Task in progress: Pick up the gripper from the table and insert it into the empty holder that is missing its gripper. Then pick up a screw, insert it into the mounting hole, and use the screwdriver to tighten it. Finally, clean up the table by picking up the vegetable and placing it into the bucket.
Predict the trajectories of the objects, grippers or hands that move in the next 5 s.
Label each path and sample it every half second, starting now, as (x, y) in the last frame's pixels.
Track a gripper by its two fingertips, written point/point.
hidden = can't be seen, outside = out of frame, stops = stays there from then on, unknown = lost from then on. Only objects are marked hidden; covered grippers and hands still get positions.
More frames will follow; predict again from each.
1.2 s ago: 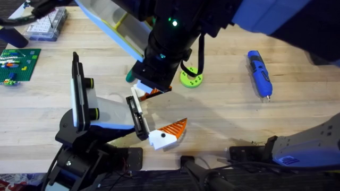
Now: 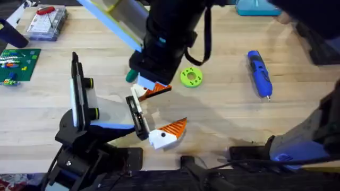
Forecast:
robot's right gripper: (154, 82)/(154, 82) (154, 83)/(154, 83) (151, 86)/(151, 86) (150, 86)/(150, 86) (152, 87)/(152, 87) (151, 86)/(151, 86) (150, 88)/(150, 88) (148, 87)/(148, 87) stops

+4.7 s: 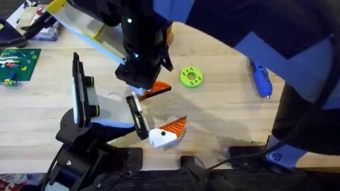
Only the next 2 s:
small black screw: hidden hidden (144, 87) (144, 87) (148, 96)
robot's left gripper: (174, 90)/(188, 118) (173, 89)/(188, 117) (173, 89)/(188, 117) (173, 89)/(188, 117) (180, 102)/(180, 102)
robot's right gripper: (146, 88)/(146, 88) (143, 98)/(157, 72) (138, 78)/(158, 48) (167, 58)/(193, 31) (202, 73)/(228, 55)

